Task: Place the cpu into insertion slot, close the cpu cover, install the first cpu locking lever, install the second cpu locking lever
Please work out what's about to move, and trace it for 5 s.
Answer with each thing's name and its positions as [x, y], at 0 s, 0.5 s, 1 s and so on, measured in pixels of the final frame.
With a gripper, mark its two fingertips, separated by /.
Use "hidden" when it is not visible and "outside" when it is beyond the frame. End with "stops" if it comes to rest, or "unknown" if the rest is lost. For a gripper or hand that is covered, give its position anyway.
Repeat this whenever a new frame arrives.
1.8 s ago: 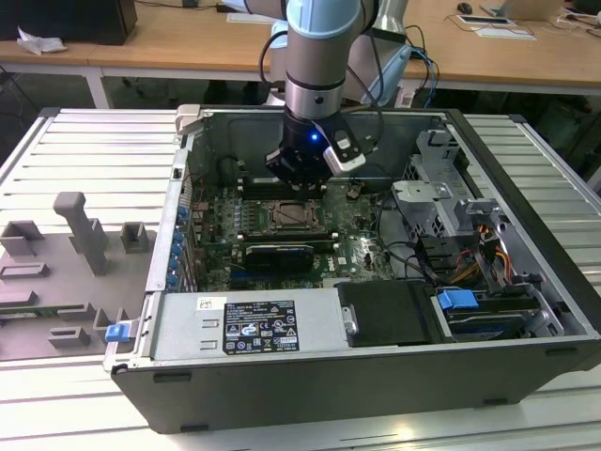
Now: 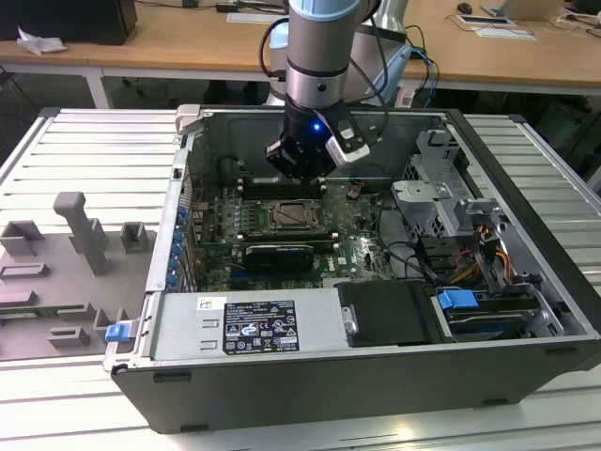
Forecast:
gripper: [305, 204]/[304, 204] [305, 208]/[305, 208] [306, 210]/[306, 210] [307, 211]/[306, 211] [308, 216]/[308, 216] [309, 218]/[309, 218] [309, 222]/[309, 222] [309, 223]/[308, 223] [309, 228]/[309, 228] [311, 232]/[310, 232] [307, 233]/[307, 233]

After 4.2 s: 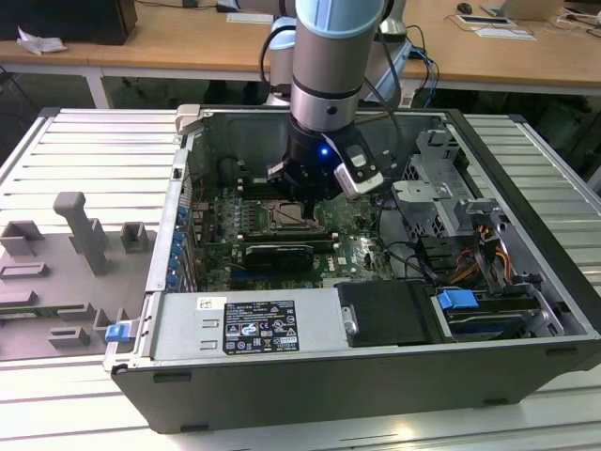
metal cpu locking lever: [309, 222] [307, 222] [305, 222] [302, 222] [299, 223] [299, 223] [298, 224] [297, 224] [296, 225] [294, 226] [292, 228]
gripper: [310, 229]/[309, 229] [311, 233]/[310, 233] [302, 233]/[302, 234] [295, 234]/[295, 234] [294, 235]/[293, 235] [293, 236]/[292, 236] [291, 236]/[291, 236] [291, 236]/[290, 236] [288, 238]/[288, 238] [282, 241]/[282, 241] [281, 244]/[280, 244]

